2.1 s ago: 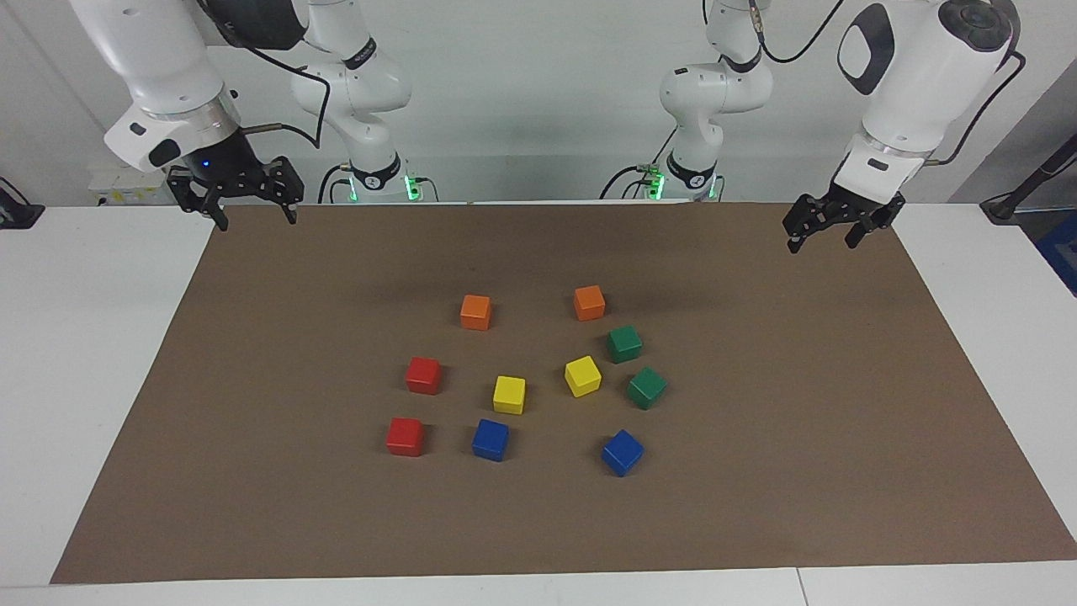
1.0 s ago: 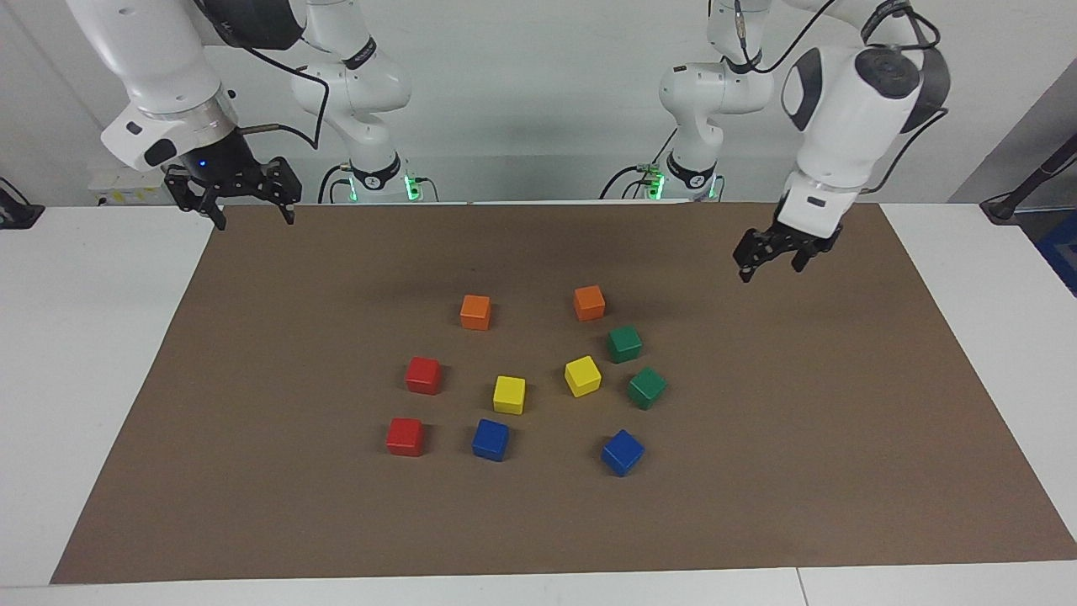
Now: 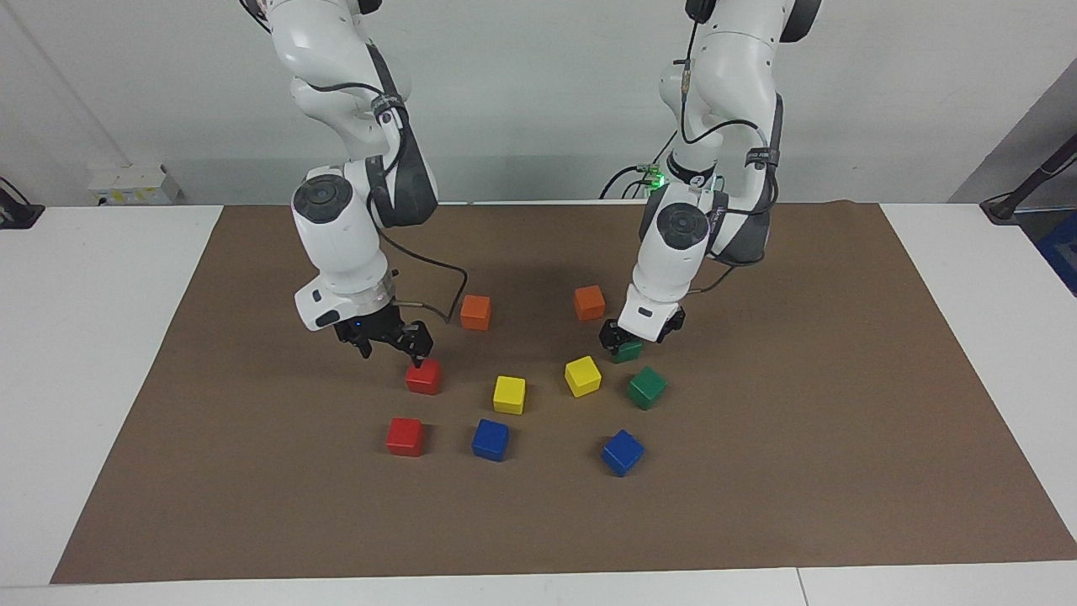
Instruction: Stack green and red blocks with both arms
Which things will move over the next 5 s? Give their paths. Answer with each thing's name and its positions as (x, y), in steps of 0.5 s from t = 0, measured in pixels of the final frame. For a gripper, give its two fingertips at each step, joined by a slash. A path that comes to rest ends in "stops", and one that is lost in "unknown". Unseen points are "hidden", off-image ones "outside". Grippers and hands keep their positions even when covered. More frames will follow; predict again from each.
green block: (624, 343) (668, 338) (711, 332) (801, 347) (788, 353) stops
green block: (646, 387) (646, 387) (646, 387) (646, 387) (646, 387) (646, 387) (646, 387) (646, 390) (710, 367) (810, 330) (803, 334)
red block: (424, 375) (424, 375) (424, 375) (422, 376) (389, 377) (298, 373) (282, 378) stops
robot's left gripper: (615, 353)/(655, 341) (607, 351)/(637, 338) (722, 331)/(747, 324) (788, 346)/(813, 344) (775, 354)/(800, 351) (744, 368)/(784, 349) (659, 408)/(687, 376) (633, 408)/(660, 378) (676, 384)/(695, 368) (800, 331)/(827, 328) (785, 339)/(811, 337)
robot's right gripper: (371, 357)/(418, 366) (386, 364)/(431, 374) (398, 367)/(442, 376) (406, 376)/(438, 383) (396, 381)/(422, 386) (283, 373)/(311, 374) (265, 380)/(293, 379) (271, 384)/(303, 382) (262, 380)/(313, 377) (340, 388)/(393, 391) (369, 429)/(420, 433)

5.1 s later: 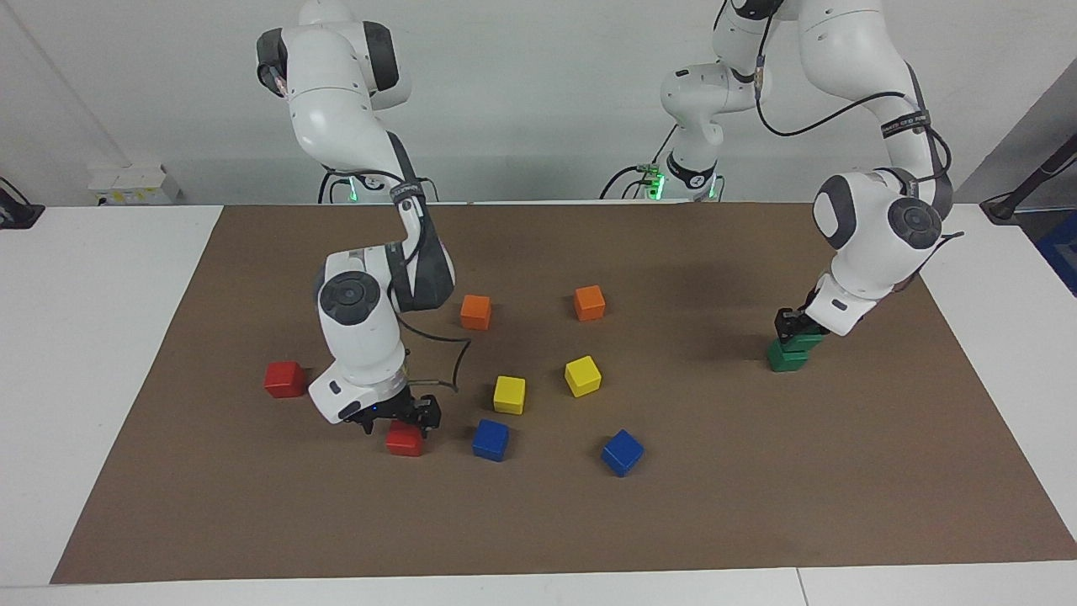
red block: (404, 436) (404, 436) (399, 437) (360, 419) (275, 373) stops
robot's left gripper: (786, 339)/(812, 337) (783, 342)/(809, 340) (782, 344)/(808, 342) (773, 338)/(809, 336) (782, 327)/(828, 323) (797, 274)/(847, 270) (786, 265)/(836, 260) (786, 263)/(836, 259) (787, 255)/(838, 250) (786, 240)/(838, 237) (784, 230)/(837, 228)
robot's right gripper: (370, 431)/(421, 435) (373, 440)/(424, 444) (385, 444)/(413, 446) (322, 416)/(353, 416) (256, 382)/(287, 379) (257, 381)/(288, 378) (254, 378)/(286, 375) (240, 376)/(293, 371) (232, 310)/(296, 299) (230, 240)/(294, 230) (228, 238)/(291, 228)

